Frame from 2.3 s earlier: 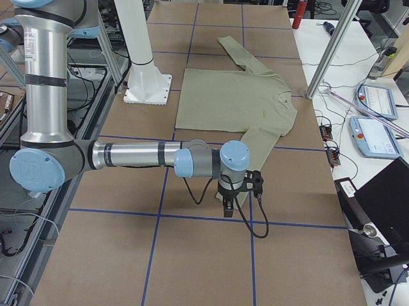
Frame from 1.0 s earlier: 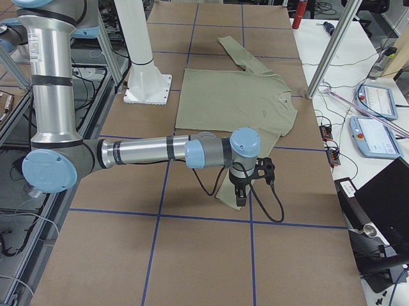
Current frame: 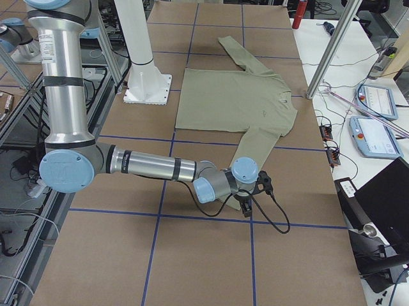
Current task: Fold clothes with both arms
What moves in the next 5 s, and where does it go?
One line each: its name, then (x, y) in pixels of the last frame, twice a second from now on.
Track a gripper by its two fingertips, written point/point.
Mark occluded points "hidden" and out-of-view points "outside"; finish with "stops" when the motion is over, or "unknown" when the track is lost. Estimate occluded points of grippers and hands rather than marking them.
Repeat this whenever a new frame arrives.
robot's right gripper: (238, 192)/(245, 212) (236, 190)/(242, 209) (235, 191)/(241, 209) (233, 193)/(238, 211) (231, 194)/(237, 212) (231, 195)/(236, 212) (231, 197)/(235, 211) (231, 198)/(235, 209) (233, 202)/(233, 203) (233, 187)/(233, 188) (245, 158)/(245, 159)

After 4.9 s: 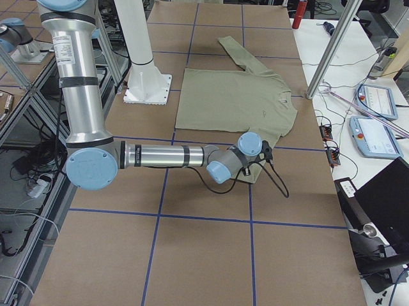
robot's left gripper: outside/(241, 3) outside/(241, 3) outside/(241, 3) outside/(240, 3) (243, 0)/(240, 4) (242, 0)/(240, 4) (242, 0)/(240, 4) (243, 0)/(241, 4) (244, 1)/(242, 5) (239, 16)/(239, 20) (228, 29)/(231, 33)
robot's right gripper: (242, 165)/(242, 166) (261, 120)/(261, 121) (268, 83)/(268, 84) (268, 61)/(268, 61) (261, 57)/(261, 58) (255, 64)/(255, 64) (257, 63)/(257, 63) (260, 55)/(263, 62) (257, 51)/(259, 62) (253, 55)/(253, 66) (248, 68)/(248, 78)

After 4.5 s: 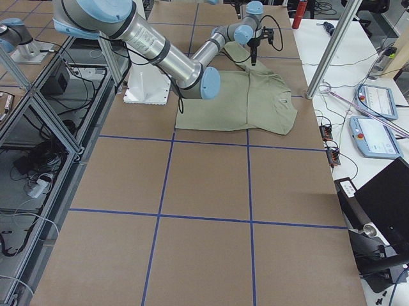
robot's left gripper: (239, 16)/(239, 20) (228, 29)/(231, 33) (224, 33)/(228, 38) (224, 34)/(227, 39) (224, 34)/(227, 40) (223, 35)/(227, 40) (223, 36)/(226, 41) (224, 37)/(226, 41) (224, 38)/(226, 41) (225, 39)/(225, 39) (224, 37)/(224, 37)
robot's right gripper: (253, 55)/(253, 66) (248, 68)/(248, 79) (243, 87)/(244, 98) (240, 94)/(242, 106) stops

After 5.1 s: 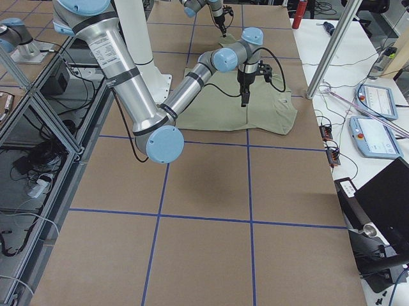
robot's left gripper: (224, 37)/(224, 37) (226, 39)/(226, 39) (234, 44)/(234, 44) (246, 51)/(246, 51) (258, 48)/(258, 48) (259, 59)/(259, 59) (254, 81)/(254, 81) (242, 101)/(244, 101) (239, 103)/(246, 105) (232, 86)/(238, 89) (221, 61)/(224, 64)
robot's right gripper: (241, 94)/(243, 107) (240, 98)/(242, 111) (235, 110)/(236, 124) (228, 133)/(230, 148) (226, 141)/(228, 157) (226, 143)/(228, 159) (226, 144)/(228, 160) (227, 143)/(228, 160) (227, 139)/(229, 155) (228, 134)/(230, 150) (221, 125)/(220, 139)

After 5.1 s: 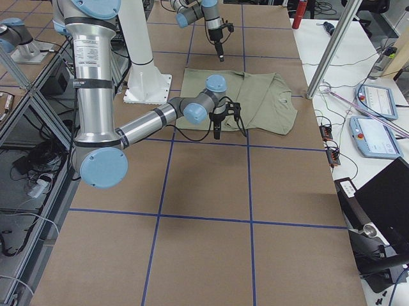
robot's left gripper: (220, 59)/(223, 63) (216, 48)/(217, 52) (216, 47)/(217, 51) (215, 47)/(216, 51) (215, 47)/(216, 51) (215, 46)/(216, 50) (215, 46)/(216, 50) (215, 46)/(216, 50) (208, 52)/(209, 57) (191, 63)/(192, 70) (190, 67)/(191, 74)
robot's right gripper: (219, 124)/(218, 139) (198, 118)/(195, 131) (182, 115)/(180, 128) (179, 118)/(177, 130) (179, 121)/(176, 133) (178, 123)/(176, 133) (177, 125)/(176, 130) (177, 124)/(177, 126) (178, 122)/(178, 123) (181, 118)/(181, 119) (182, 117)/(182, 118)

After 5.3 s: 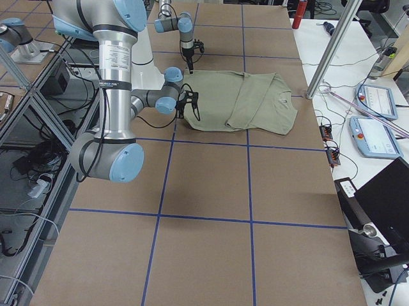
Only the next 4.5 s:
olive green long-sleeve shirt: (238, 101) (239, 101) (239, 101) (238, 101) (235, 99) (231, 98) (228, 96) (226, 97) (224, 97) (230, 97)
robot's left gripper: (190, 67)/(191, 74) (188, 67)/(190, 74) (186, 69)/(187, 74) (186, 71)/(187, 74) (186, 71)/(186, 72) (183, 61)/(183, 62) (173, 54)/(173, 54) (168, 50)/(168, 50) (186, 46)/(186, 46) (207, 46)/(207, 46)
robot's right gripper: (182, 117)/(182, 118) (183, 117)/(182, 118) (183, 118)/(183, 118) (184, 118)/(183, 118) (185, 117)/(184, 118) (180, 114)/(180, 115) (166, 106)/(165, 107) (162, 99)/(161, 100) (180, 98)/(179, 99) (204, 101)/(203, 102)

